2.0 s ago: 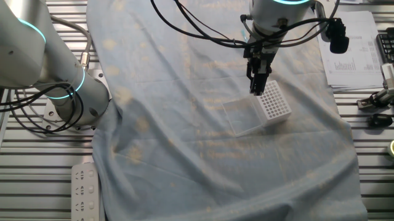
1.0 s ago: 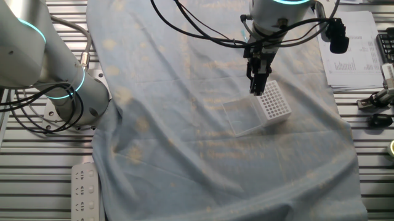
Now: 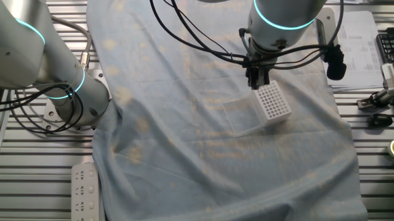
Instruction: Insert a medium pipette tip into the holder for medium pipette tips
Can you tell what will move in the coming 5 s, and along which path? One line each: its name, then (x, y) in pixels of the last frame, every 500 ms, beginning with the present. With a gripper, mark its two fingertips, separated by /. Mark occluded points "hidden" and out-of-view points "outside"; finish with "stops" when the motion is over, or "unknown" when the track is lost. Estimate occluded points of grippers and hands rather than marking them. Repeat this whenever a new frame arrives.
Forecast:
gripper: (251, 69)/(252, 84) (251, 76)/(251, 77) (251, 77)/(251, 77) (251, 77)/(251, 77) (251, 77)/(251, 77) (250, 77)/(250, 77) (251, 77)/(251, 77) (251, 76)/(251, 76) (252, 70)/(252, 70) (257, 58)/(257, 58) (257, 44)/(257, 44)

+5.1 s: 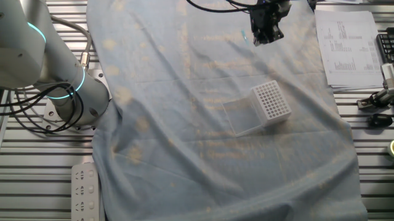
gripper: (257, 44)/(257, 44) (256, 44)/(256, 44) (256, 44)/(256, 44) (255, 40)/(255, 40) (250, 29)/(250, 29) (247, 26)/(247, 26) (244, 24)/(249, 24) stops

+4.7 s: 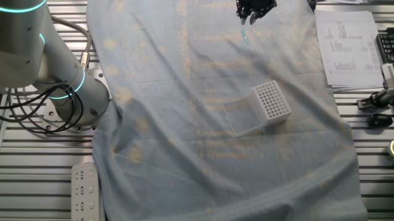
gripper: (244, 23)/(249, 23) (240, 22)/(246, 22) (237, 22)/(243, 21) (236, 20)/(242, 19) (238, 23)/(244, 22) (242, 22)/(248, 21) (242, 22)/(248, 21) (241, 23)/(247, 22) (240, 25)/(246, 25) (240, 26)/(245, 26) (237, 27)/(247, 27)

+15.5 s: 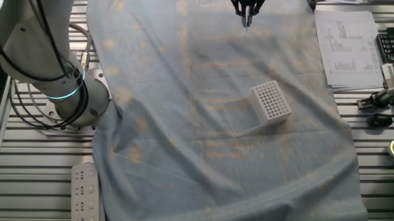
translucent blue pipette tip: (247, 31) (255, 30) (261, 33) (262, 33) (261, 32) (261, 37) (261, 45) (263, 47) (263, 49) (267, 58) (270, 65)
gripper: (248, 25)/(249, 25) (256, 24)/(258, 24) (259, 25)/(261, 25) (259, 25)/(261, 25) (260, 24)/(262, 24) (259, 31)/(261, 31) (262, 39)/(264, 39) (262, 39)/(264, 39) (262, 42)/(264, 42) (267, 54)/(269, 54) (267, 63)/(269, 63)

